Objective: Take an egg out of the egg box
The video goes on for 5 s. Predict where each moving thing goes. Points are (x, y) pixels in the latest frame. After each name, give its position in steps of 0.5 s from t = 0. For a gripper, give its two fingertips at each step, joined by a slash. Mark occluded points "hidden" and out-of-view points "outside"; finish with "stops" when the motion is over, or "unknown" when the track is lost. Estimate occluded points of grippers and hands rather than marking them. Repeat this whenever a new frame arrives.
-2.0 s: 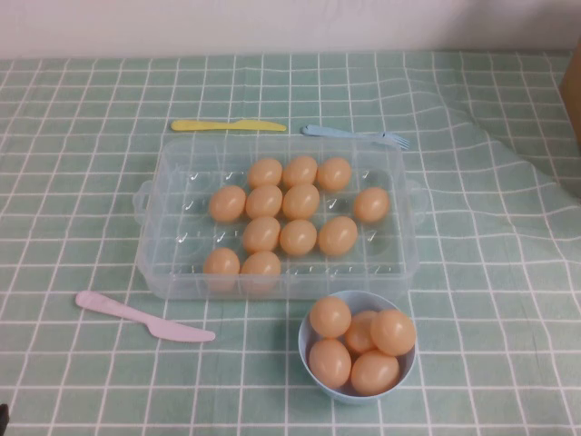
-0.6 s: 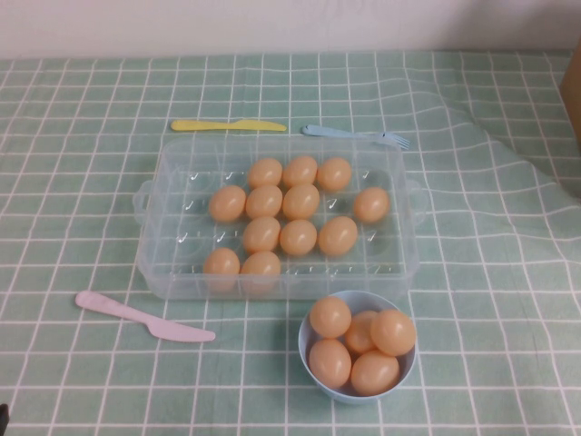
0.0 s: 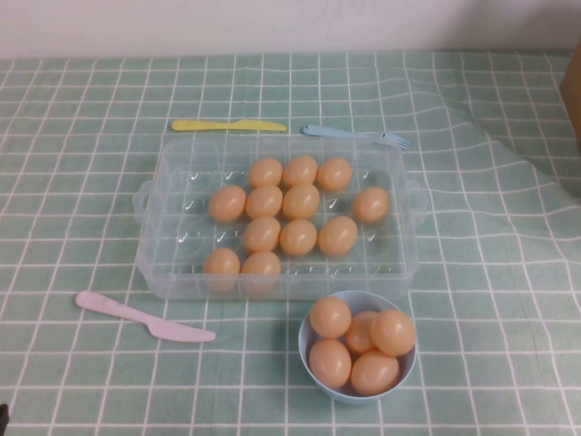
brown egg: (338, 236) (338, 236) (338, 236) (338, 236) (338, 236) (338, 236) (338, 236) (338, 236) (339, 235) (340, 234) (347, 228)
robot's right gripper: outside outside (466, 244)/(466, 244) (347, 228)/(347, 228) (347, 232)/(359, 228) (320, 224)/(359, 224) (315, 232)/(355, 239) (315, 224)/(353, 234) (320, 235)/(357, 245) (324, 232)/(354, 241) (329, 216)/(361, 223)

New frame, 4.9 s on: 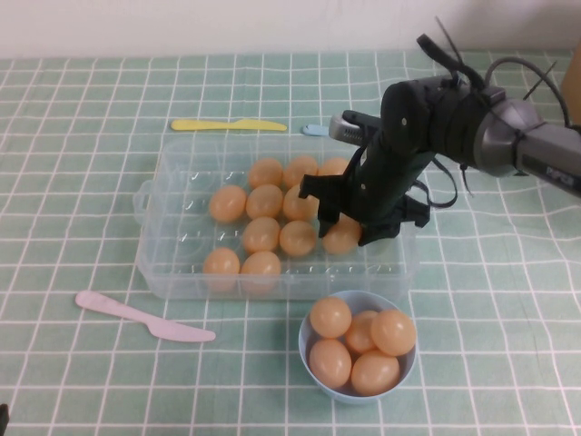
brown egg: (342, 233) (364, 206) (365, 327) (340, 362) (350, 362) (354, 352) stops
robot's right gripper: (325, 230)/(357, 238) (342, 206)/(379, 199) (341, 328)/(368, 300) (316, 371)/(340, 341) (334, 375)/(355, 344) (342, 366)/(362, 334) (340, 358)/(359, 326) (341, 364)/(360, 333) (341, 365)/(360, 333) (341, 364)/(363, 327) (354, 341)/(375, 304)

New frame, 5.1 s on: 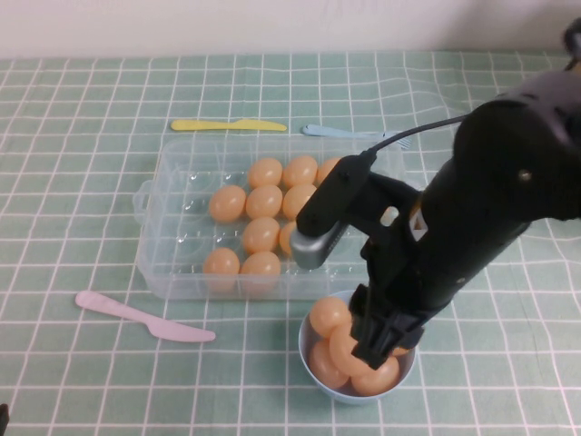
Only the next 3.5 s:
robot's right gripper: (363, 337)/(380, 308) (428, 348)/(428, 348) outside (563, 360)/(563, 360) outside outside outside outside

